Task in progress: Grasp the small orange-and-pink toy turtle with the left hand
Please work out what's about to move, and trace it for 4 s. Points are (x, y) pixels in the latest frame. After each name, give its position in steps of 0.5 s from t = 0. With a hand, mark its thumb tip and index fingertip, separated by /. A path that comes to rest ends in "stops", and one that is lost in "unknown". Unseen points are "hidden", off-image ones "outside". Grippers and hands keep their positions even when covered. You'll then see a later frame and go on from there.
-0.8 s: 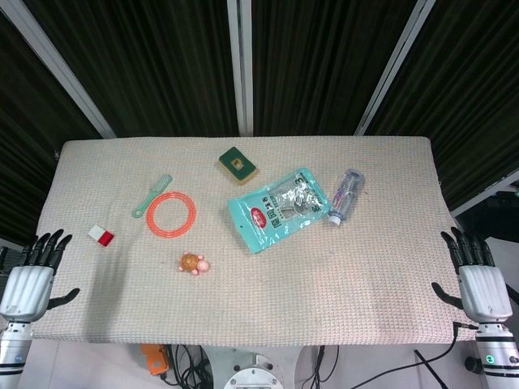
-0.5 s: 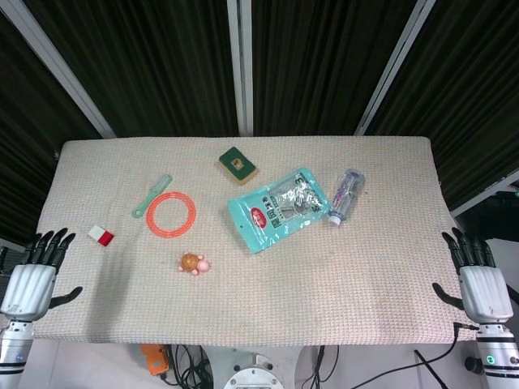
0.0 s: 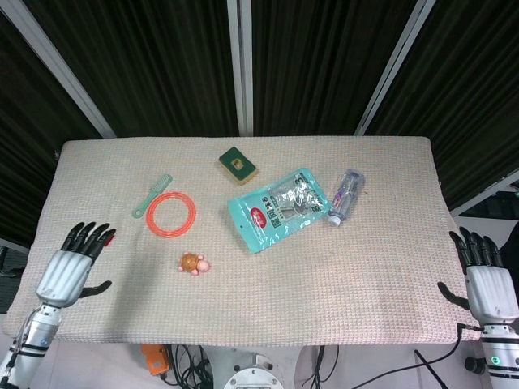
left robot hand: (110, 283)/(115, 230) (172, 281)/(188, 237) (178, 279)/(191, 244) (184, 274)/(195, 249) (188, 271)/(193, 255) (187, 270)/(187, 259) (186, 272)/(189, 257) (185, 274)/(185, 262) (185, 275)/(183, 264)
right robot hand: (439, 283)/(450, 232) (446, 284)/(457, 233) (447, 285)/(459, 234) (449, 284)/(461, 234) stops

